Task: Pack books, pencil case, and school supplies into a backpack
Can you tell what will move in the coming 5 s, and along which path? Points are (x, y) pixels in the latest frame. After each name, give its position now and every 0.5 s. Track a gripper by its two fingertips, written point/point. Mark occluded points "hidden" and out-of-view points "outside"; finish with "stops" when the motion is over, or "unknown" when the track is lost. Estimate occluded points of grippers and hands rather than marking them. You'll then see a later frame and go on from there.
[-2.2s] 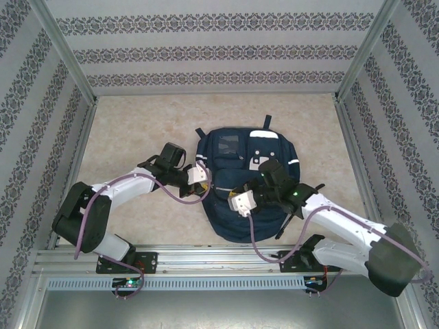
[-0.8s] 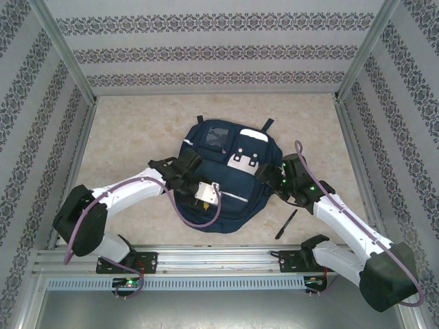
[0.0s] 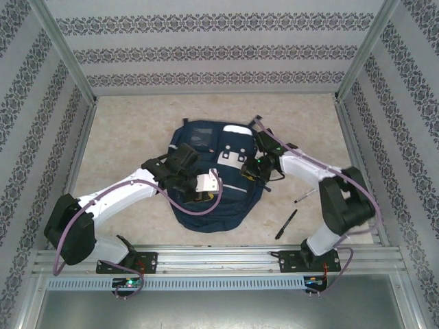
navy blue backpack: (217, 174) (197, 176) (201, 168) stops
black pen: (286, 224) (286, 224) (286, 224) (286, 224) (276, 214) hidden hidden hidden hidden hidden hidden
white pen with black tip: (307, 195) (307, 195) hidden hidden hidden (307, 195) (307, 195) (307, 195) (309, 197) (273, 183) (228, 164)
left gripper: (213, 195)/(211, 199) (216, 184)/(214, 189) (219, 160)/(217, 165) (220, 157)/(218, 162) (218, 157)/(217, 162) (217, 156)/(216, 161) (216, 155)/(214, 159) (215, 155)/(213, 160) (215, 156)/(213, 160) (213, 154)/(212, 158) (212, 150)/(211, 155)
right gripper: (241, 175)/(244, 171) (237, 160)/(237, 156) (276, 195)/(295, 212) (275, 210)/(289, 221) (270, 207)/(278, 214) (240, 178)/(244, 182) (237, 154)/(245, 172) (288, 168)/(300, 193) (301, 190)/(307, 201) (266, 182)/(270, 188) (222, 167)/(226, 171)

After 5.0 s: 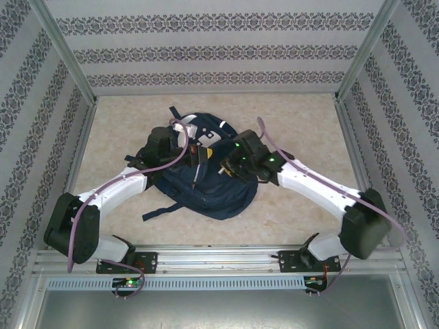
navy blue backpack: (202, 167) (202, 167) (201, 166) (199, 164) (192, 156) (192, 156) (193, 152) (195, 164) (197, 166) (197, 166) (206, 163)
left gripper: (212, 150)/(211, 155) (211, 150)/(211, 155) (208, 157)/(206, 163) (204, 166)/(201, 172) (198, 182)/(194, 187) (190, 185)/(187, 190) (192, 173)/(189, 177) (206, 173)/(203, 178) (209, 176)/(205, 180) (209, 175)/(205, 180) (203, 170)/(199, 175)
right gripper: (222, 167)/(226, 171) (225, 158)/(237, 178) (234, 166)/(241, 177) (241, 168)/(244, 172) (244, 146)/(247, 150) (258, 154)/(258, 160) (247, 165)/(246, 171) (215, 180)/(216, 187) (212, 179)/(214, 186) (216, 178)/(218, 185) (213, 180)/(217, 189)

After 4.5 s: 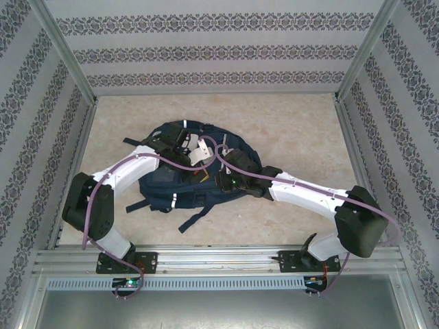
navy blue backpack: (197, 166) (206, 163) (214, 161) (223, 158) (219, 159) (215, 160) (211, 158) (206, 154) (200, 155) stops
left gripper: (209, 175)/(205, 180) (203, 170)/(199, 175) (198, 165)/(193, 170) (192, 160)/(187, 166) (190, 163)/(185, 168) (187, 167)/(182, 171) (185, 166)/(180, 170) (175, 155)/(165, 161) (171, 158)/(155, 173) (170, 167)/(160, 177) (171, 168)/(167, 173)
right gripper: (216, 178)/(218, 185) (213, 180)/(217, 189) (211, 183)/(216, 193) (208, 186)/(215, 197) (212, 186)/(220, 196) (217, 186)/(224, 196) (222, 186)/(229, 196) (210, 183)/(216, 193) (191, 182)/(199, 192) (184, 186)/(192, 196) (206, 186)/(212, 196)

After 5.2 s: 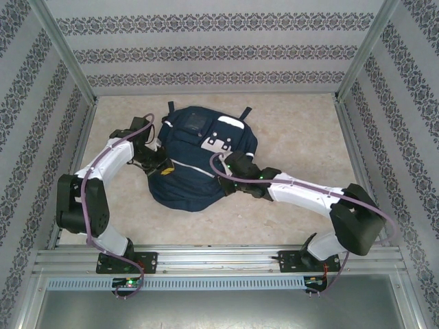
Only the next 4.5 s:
left gripper: (174, 168)/(169, 172) (172, 151)/(161, 158) (171, 156)/(160, 168) (170, 162)/(159, 178) (170, 180)/(166, 184) (176, 168)/(171, 173) (176, 151)/(168, 160) (170, 151)/(163, 158) (163, 151)/(157, 156) (157, 151)/(152, 154)
right gripper: (221, 184)/(226, 195) (217, 184)/(224, 194) (203, 188)/(210, 199) (188, 193)/(196, 203) (181, 195)/(189, 206) (200, 178)/(209, 188) (237, 168)/(239, 176) (253, 163)/(254, 173) (268, 157)/(268, 170) (284, 152)/(283, 167)

